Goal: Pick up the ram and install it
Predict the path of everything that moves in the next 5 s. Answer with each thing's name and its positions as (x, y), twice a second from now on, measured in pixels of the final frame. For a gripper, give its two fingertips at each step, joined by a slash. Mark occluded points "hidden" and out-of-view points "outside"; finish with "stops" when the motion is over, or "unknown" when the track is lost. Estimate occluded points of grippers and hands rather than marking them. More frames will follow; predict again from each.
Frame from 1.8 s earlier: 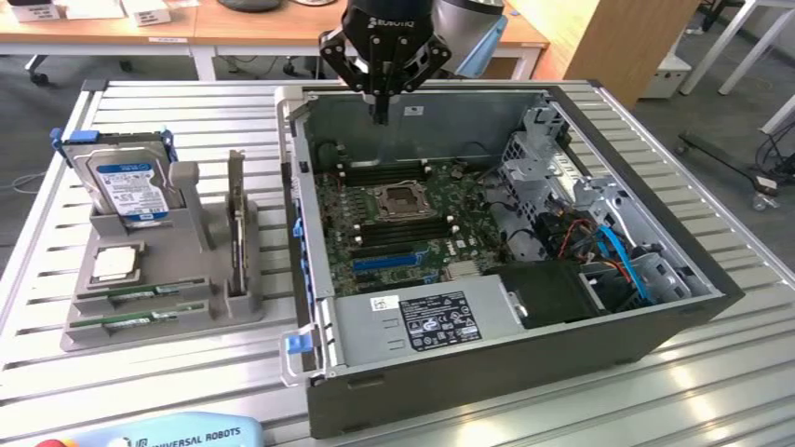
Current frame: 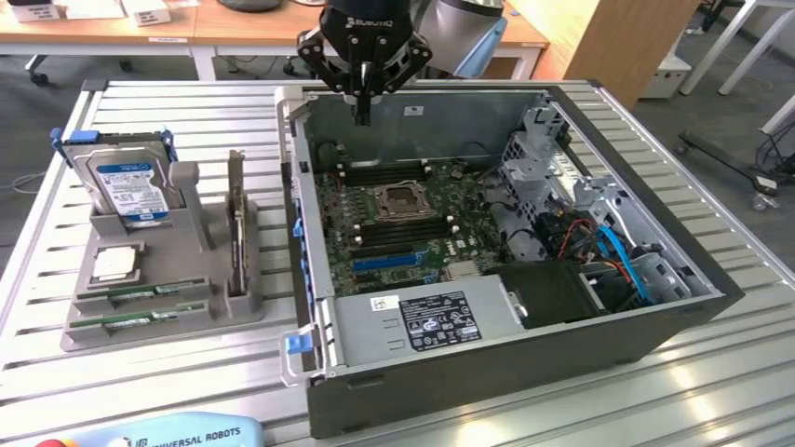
gripper: (361, 121)/(361, 121) (353, 122)/(352, 122) (345, 122)/(345, 122) (337, 123)/(336, 123) (329, 123)/(329, 123) (323, 124)/(323, 124) (317, 124)/(316, 124) (310, 125)/(310, 125) (303, 126)/(303, 126) (296, 126)/(296, 126) (289, 127)/(289, 127)

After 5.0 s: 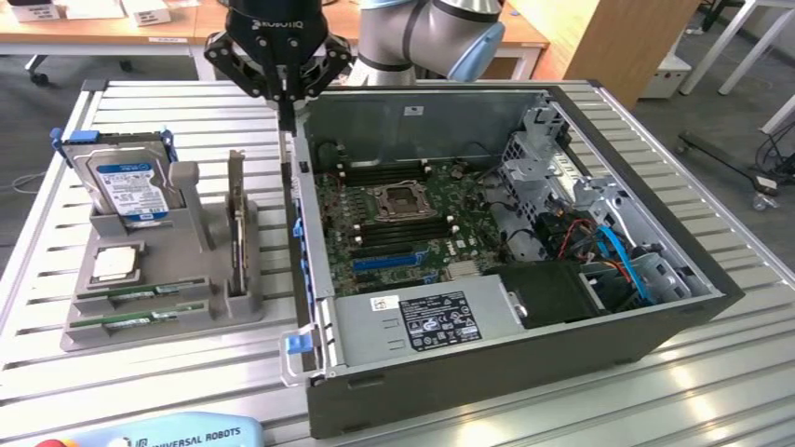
gripper: (289, 127)/(289, 127) (282, 127)/(282, 127) (275, 128)/(275, 128) (268, 129)/(268, 129) (261, 130)/(260, 130) (253, 130)/(253, 130) (245, 131)/(245, 131) (237, 132)/(237, 132) (230, 133)/(230, 133) (224, 134)/(224, 134) (217, 134)/(217, 134)

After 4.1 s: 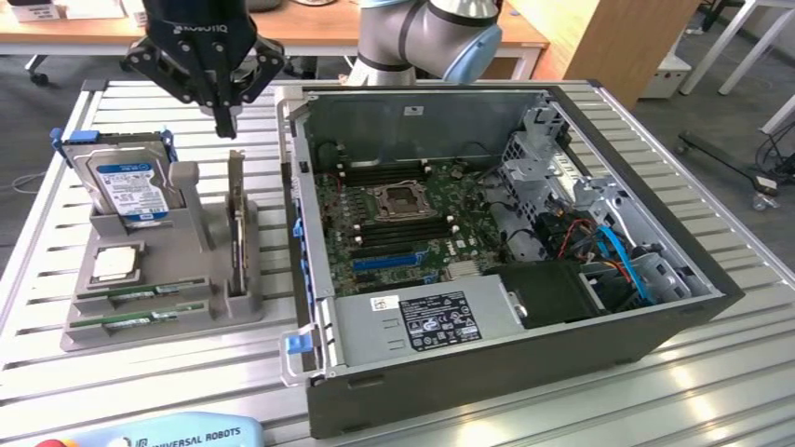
gripper: (229, 133)/(229, 133) (223, 134)/(222, 134) (216, 134)/(216, 134) (209, 135)/(209, 135) (202, 136)/(202, 136) (195, 137)/(195, 137) (189, 138)/(189, 138) (182, 138)/(181, 138) (175, 139)/(175, 139) (168, 140)/(168, 140) (159, 140)/(159, 140)

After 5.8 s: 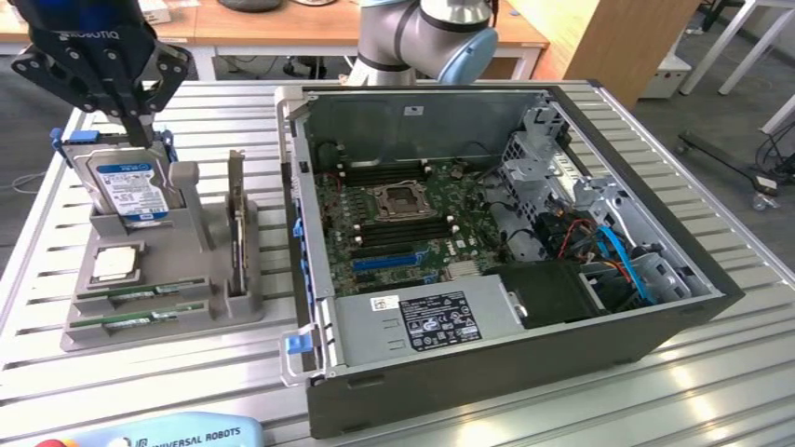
gripper: (145, 142)/(145, 142) (138, 143)/(138, 143) (138, 143)/(137, 143) (137, 143)/(137, 143) (137, 145)/(137, 145) (136, 148)/(136, 148) (135, 152)/(135, 152) stops

